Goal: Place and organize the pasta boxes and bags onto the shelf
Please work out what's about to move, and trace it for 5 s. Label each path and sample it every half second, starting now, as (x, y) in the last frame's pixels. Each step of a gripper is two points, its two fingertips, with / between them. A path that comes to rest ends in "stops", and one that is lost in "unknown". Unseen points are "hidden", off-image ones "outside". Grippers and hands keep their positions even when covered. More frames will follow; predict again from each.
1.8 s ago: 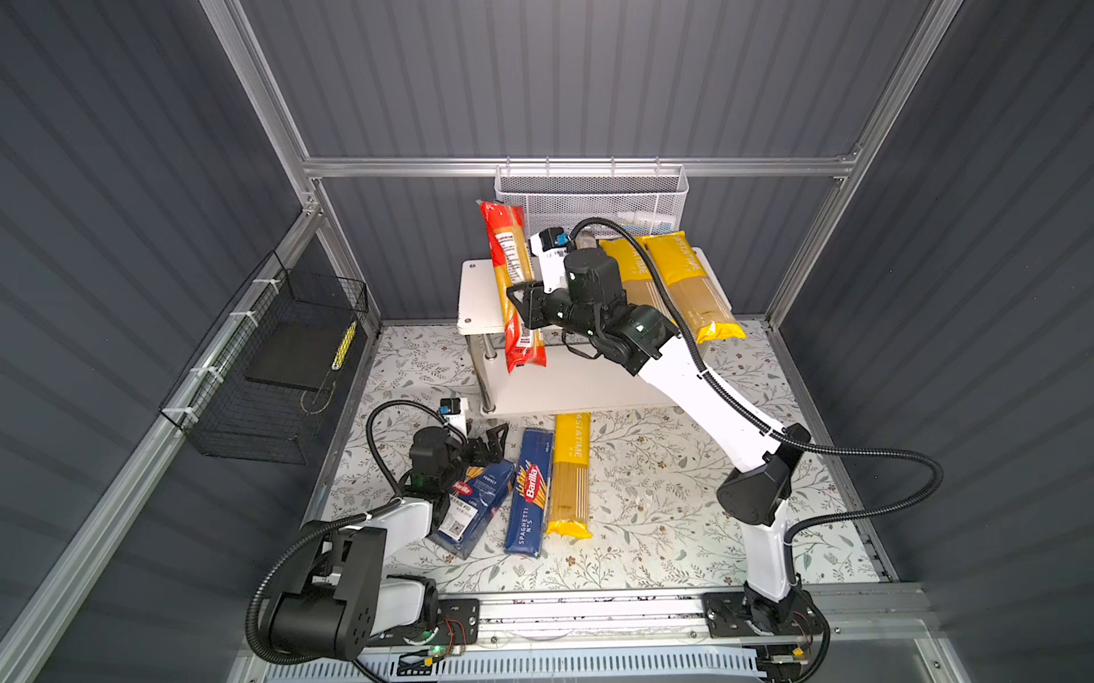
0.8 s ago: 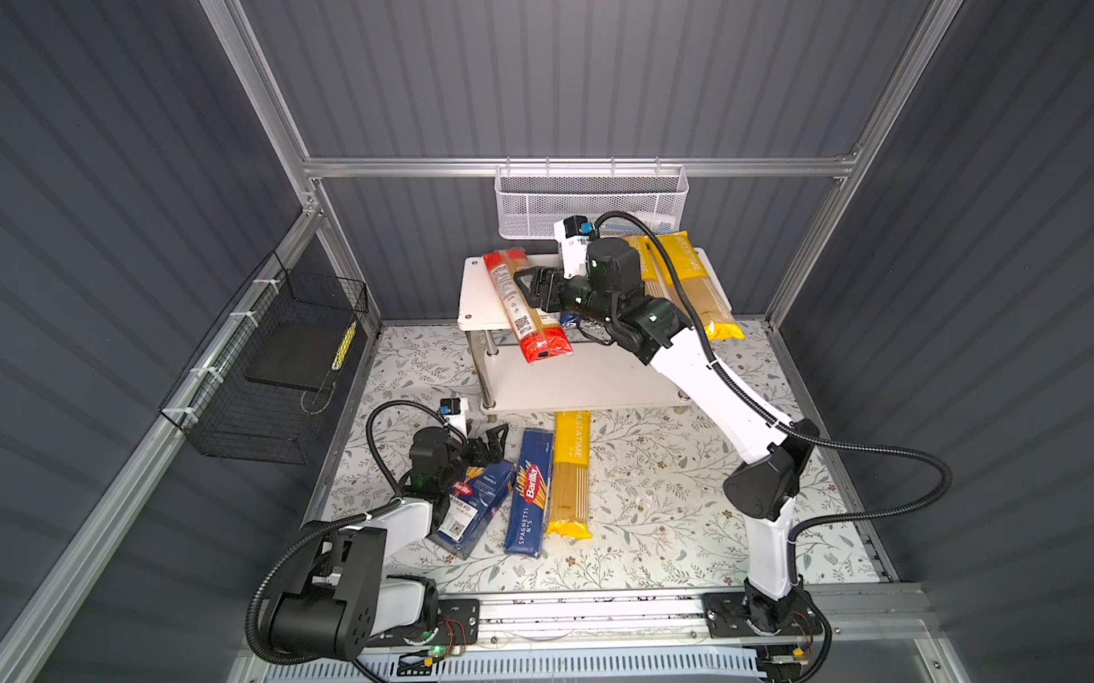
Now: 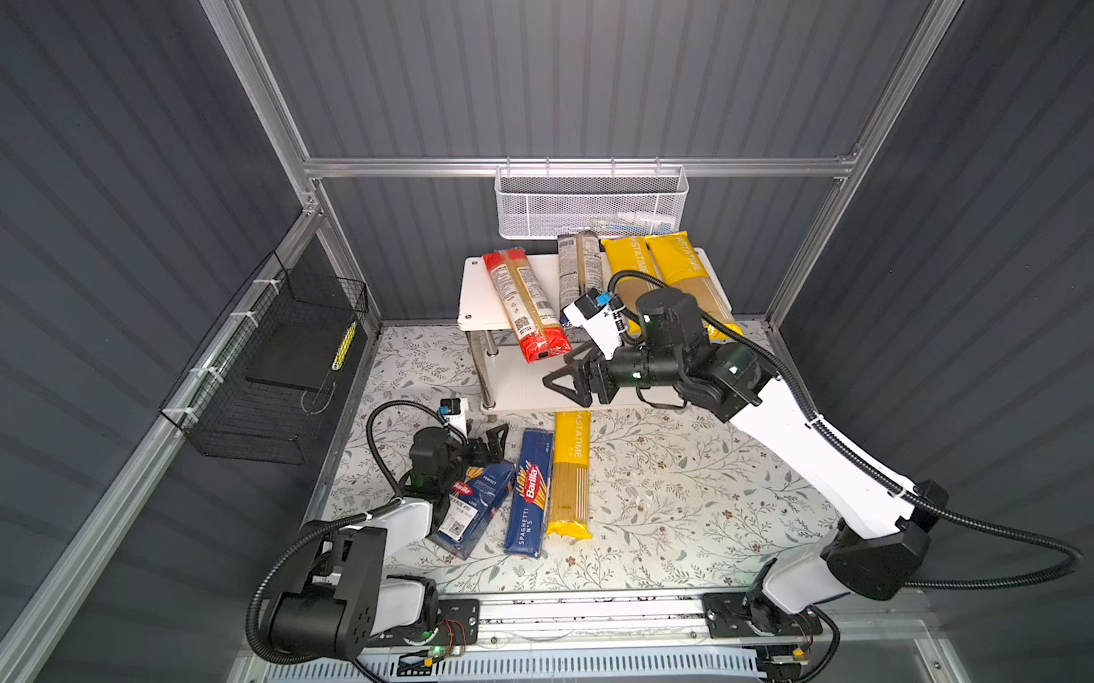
right gripper: (544, 379)/(556, 384) (533, 388)/(545, 394) (520, 387)/(532, 392) (504, 380)/(516, 385) (491, 373)/(504, 378) (481, 369)/(495, 375) (486, 374)/(499, 379) (508, 386)/(520, 391) (536, 419)/(549, 434) (560, 448)/(573, 472) (562, 455)/(569, 484)

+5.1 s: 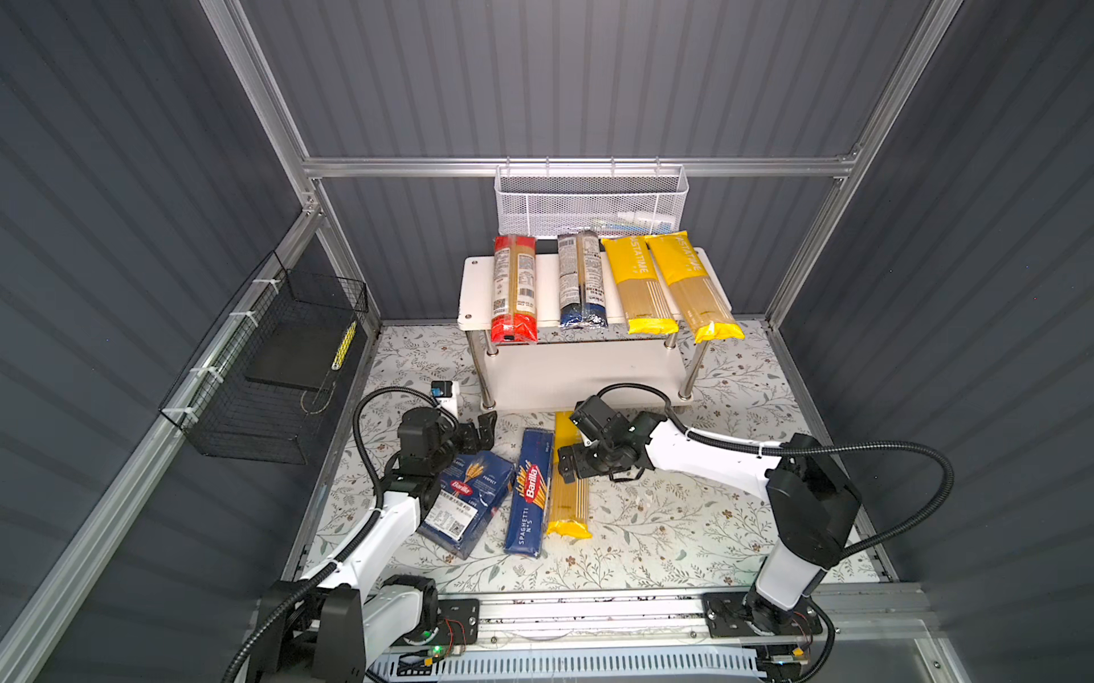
yellow spaghetti bag: (571, 475) (571, 475) (571, 475) (576, 475) (592, 472) (597, 471) (597, 471) (597, 471) (598, 470) (598, 470) (606, 476)
right gripper: (559, 452)/(566, 482) (556, 449)/(562, 478) (552, 452)/(561, 478) (560, 457)/(569, 485) (584, 463)/(594, 492) (585, 467)/(595, 496) (576, 471)/(588, 499) (576, 468)/(586, 495) (579, 466)/(590, 492) (586, 464)/(595, 488) (596, 471)/(604, 495)

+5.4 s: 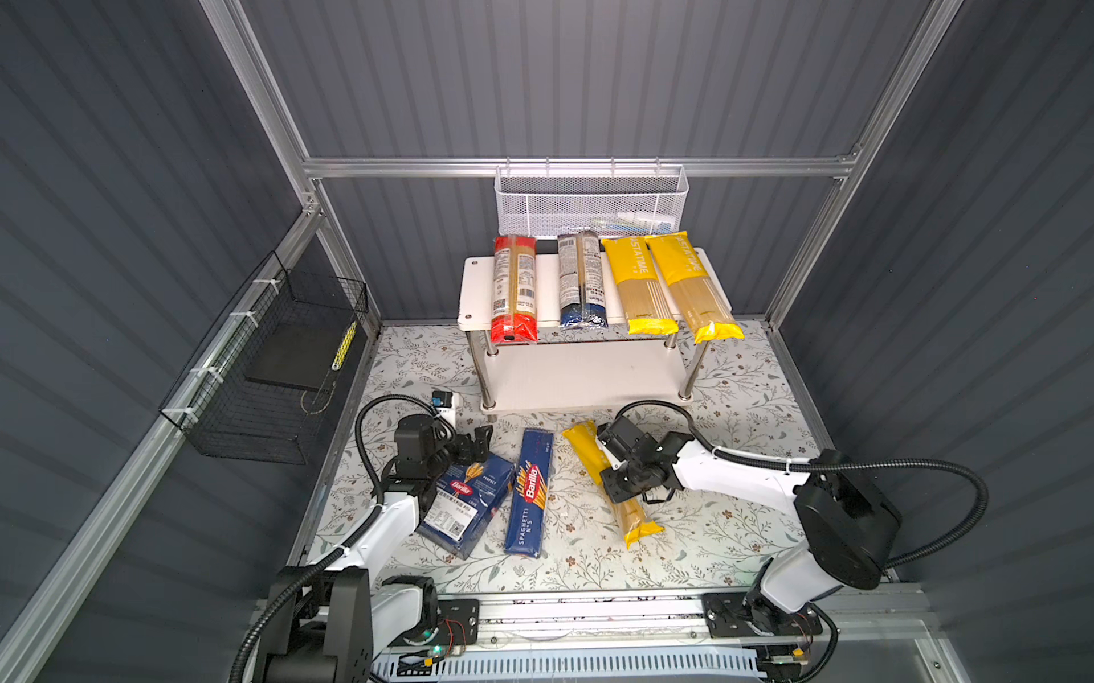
yellow spaghetti bag: (612, 482) (624, 461) (648, 442) (657, 422) (661, 407) (661, 396) stops
right gripper: (603, 476)/(612, 500) (618, 461)/(628, 487) (644, 442)/(650, 467) (651, 422)/(655, 445) (651, 407)/(655, 430) (650, 398)/(653, 420) (651, 392)/(652, 413) (655, 386)/(655, 408) (653, 434)/(665, 452) (637, 461)/(659, 478) (632, 458)/(654, 476)

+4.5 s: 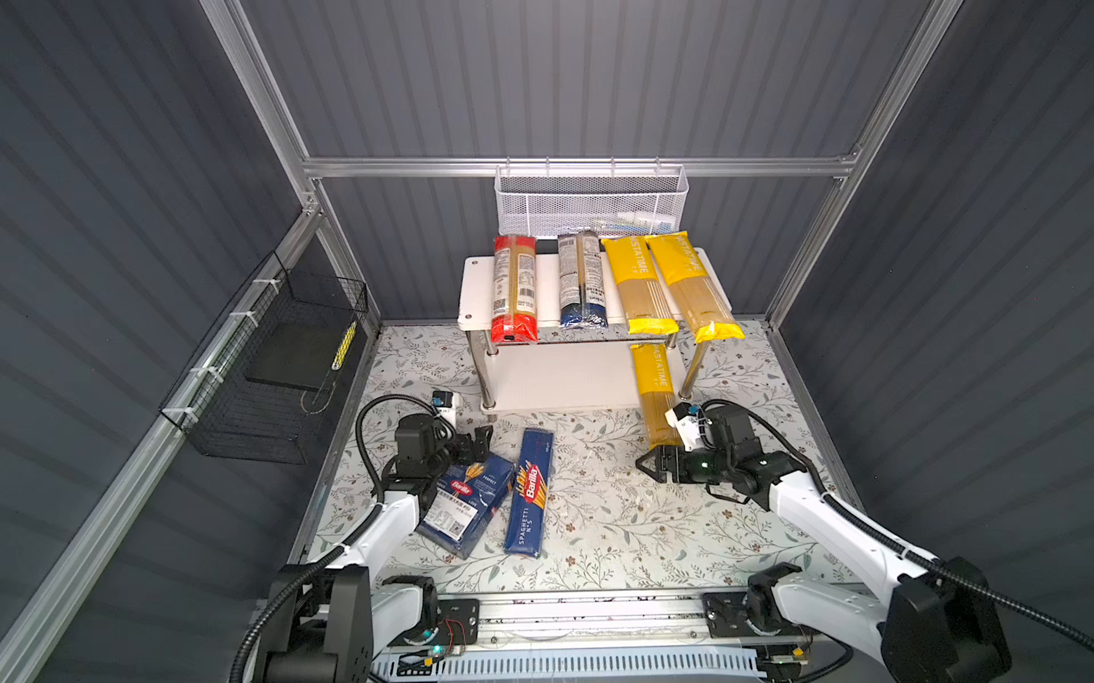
yellow spaghetti bag: (655, 394) (654, 390) (653, 384) (651, 370) (649, 361) (649, 359) (650, 365) (651, 374) stops
left gripper: (492, 427)/(485, 459) (492, 427)/(485, 459) (492, 427)/(485, 459) (492, 427)/(485, 459) (492, 427)/(485, 459) (491, 426)/(485, 458) (484, 426)/(482, 457) (469, 432)/(477, 460) stops
right gripper: (636, 463)/(658, 480) (632, 458)/(654, 476) (629, 451)/(650, 469) (627, 437)/(647, 456) (625, 423)/(642, 442) (624, 420)/(642, 441) (607, 437)/(625, 460) (562, 464)/(574, 489) (530, 471)/(541, 496) (517, 481)/(531, 505) (538, 476)/(551, 499)

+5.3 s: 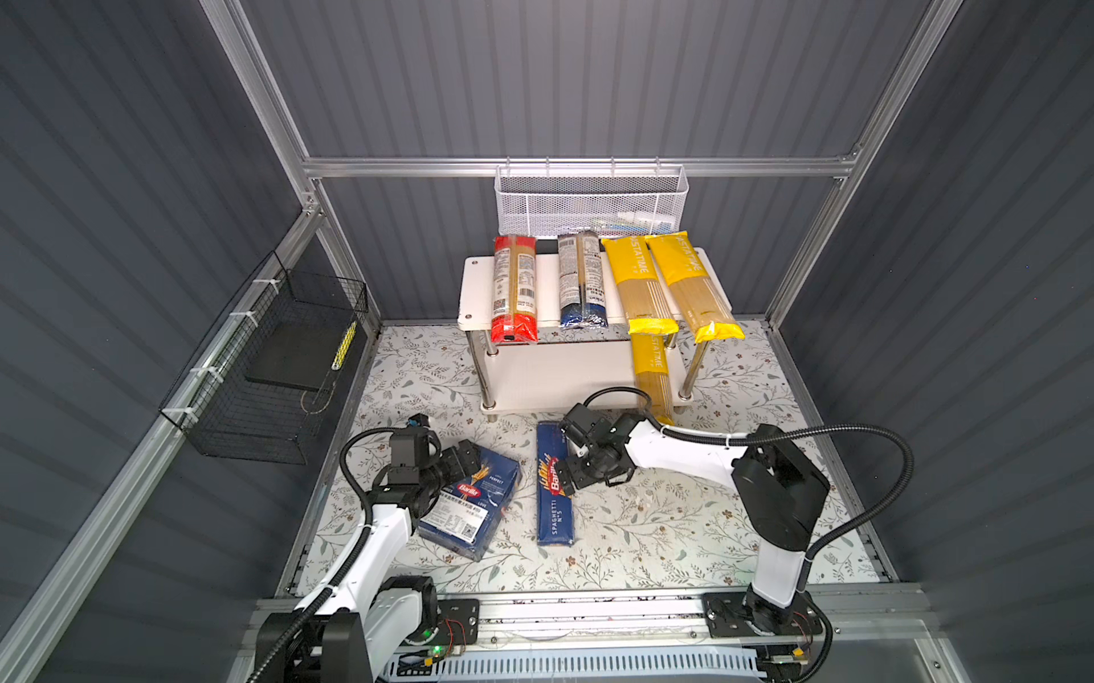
narrow blue spaghetti box: (554, 482) (555, 482) (556, 482) (556, 482) (558, 482) (563, 483) (564, 481) (569, 478) (581, 470) (593, 456) (604, 430)
right gripper: (559, 470)/(569, 492) (540, 481)/(555, 505) (532, 486)/(548, 509) (529, 492)/(546, 517) (531, 500)/(548, 526) (550, 507)/(565, 532) (557, 507)/(571, 530) (568, 505)/(581, 526) (583, 500)/(597, 521) (596, 490)/(610, 511) (608, 471)/(618, 491)

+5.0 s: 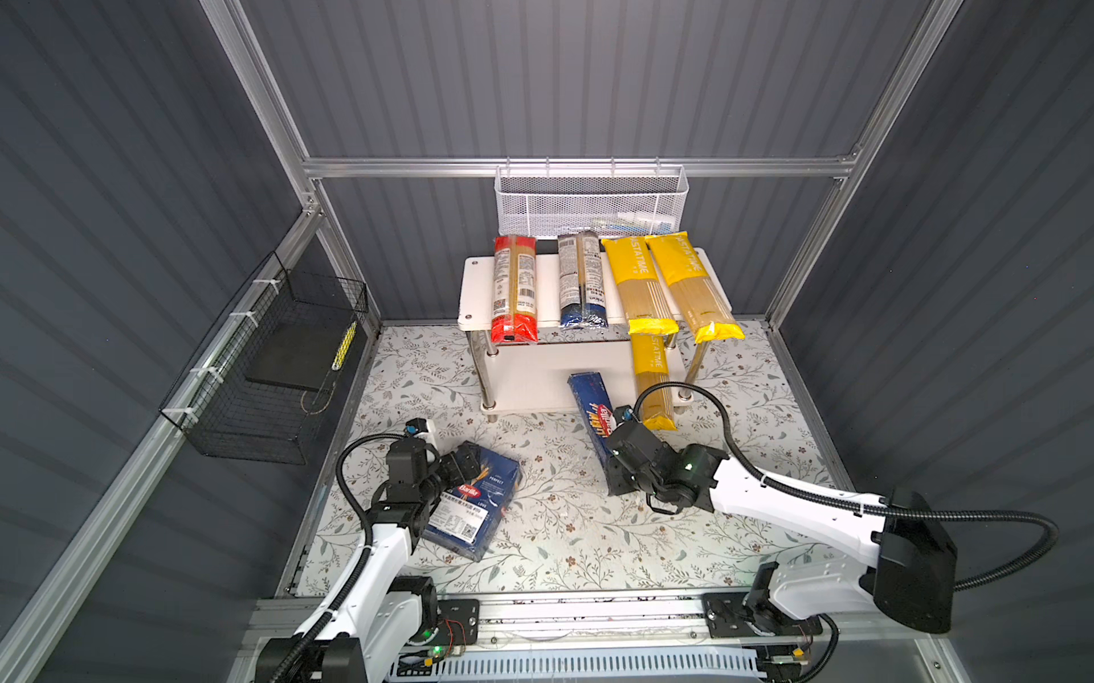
narrow blue spaghetti box: (603, 432) (617, 410) (615, 391) (616, 385) (614, 386) (614, 386) (614, 386) (614, 386) (614, 382) (613, 376) (612, 372)
right gripper: (607, 473)/(617, 493) (617, 444)/(626, 464) (612, 422)/(621, 443) (611, 410)/(618, 431) (611, 401)/(616, 423) (614, 417)/(623, 440) (604, 446)/(624, 470) (587, 460)/(610, 479) (579, 446)/(601, 467) (575, 438)/(597, 459) (578, 434)/(598, 454)

